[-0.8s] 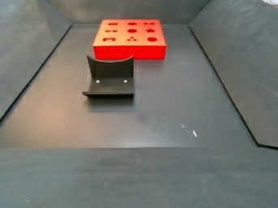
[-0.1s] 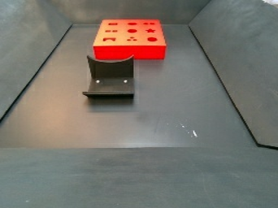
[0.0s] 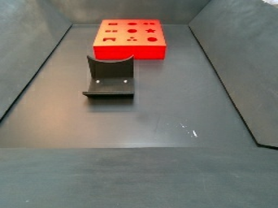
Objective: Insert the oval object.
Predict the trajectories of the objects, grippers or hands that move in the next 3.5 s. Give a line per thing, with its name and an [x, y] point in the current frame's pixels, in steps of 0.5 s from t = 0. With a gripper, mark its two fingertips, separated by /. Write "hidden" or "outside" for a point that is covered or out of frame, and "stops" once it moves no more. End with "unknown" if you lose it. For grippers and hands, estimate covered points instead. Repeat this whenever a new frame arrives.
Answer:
yellow oval peg: hidden [137, 2] [135, 5] [133, 9] [132, 12] [132, 13] [133, 17] [134, 21]
robot gripper: outside outside outside [126, 2]/[138, 2] [126, 4]/[138, 4] [126, 7]/[138, 7] [128, 12]/[139, 12] [129, 18]/[140, 17]

